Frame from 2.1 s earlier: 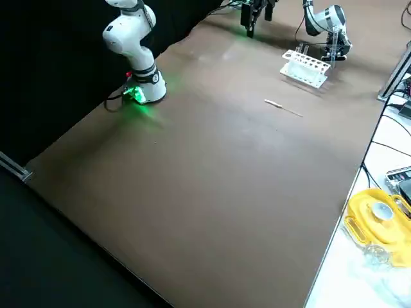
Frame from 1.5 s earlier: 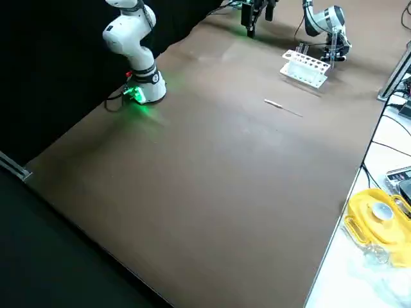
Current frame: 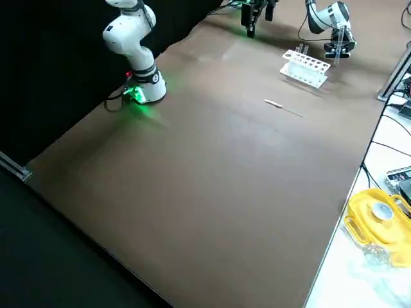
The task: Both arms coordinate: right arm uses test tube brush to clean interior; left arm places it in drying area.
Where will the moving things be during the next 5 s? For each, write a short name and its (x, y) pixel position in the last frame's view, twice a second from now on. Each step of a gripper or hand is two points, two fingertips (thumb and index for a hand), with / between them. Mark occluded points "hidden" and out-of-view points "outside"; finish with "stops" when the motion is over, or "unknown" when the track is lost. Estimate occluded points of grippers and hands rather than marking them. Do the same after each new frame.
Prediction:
clear glass test tube: (339, 47) (337, 47) (336, 47) (334, 48) (333, 48) (332, 48) (331, 48) (331, 48) (331, 47) (330, 49) (329, 50)
five-fingered robot hand: (341, 46)/(334, 46) (339, 46)/(333, 46) (338, 46)/(331, 46) (336, 46)/(330, 46) (335, 47)/(329, 47) (334, 47)/(328, 47) (333, 47)/(327, 47) stops
robot's left gripper: (341, 54)/(336, 54) (338, 56)/(333, 56) (337, 56)/(332, 56) (336, 57)/(331, 56) (335, 57)/(330, 57) (334, 58)/(329, 57) (333, 57)/(328, 57) stops

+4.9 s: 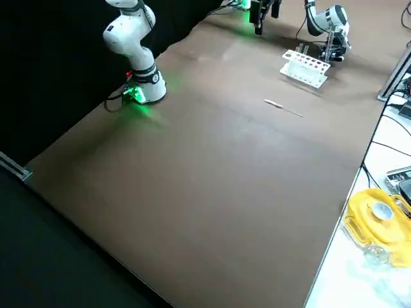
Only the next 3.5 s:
clear glass test tube: (329, 49) (328, 55) (328, 61) stops
five-fingered robot hand: (331, 49)/(325, 48) (332, 48)/(322, 47) (333, 48)/(319, 47) (343, 34)/(328, 32) (352, 19)/(336, 16) outside outside outside
robot's left gripper: (330, 58)/(325, 58) (335, 58)/(321, 57) (339, 54)/(320, 51) (349, 32)/(329, 31) (356, 14)/(337, 12) (357, 6)/(346, 1) outside outside

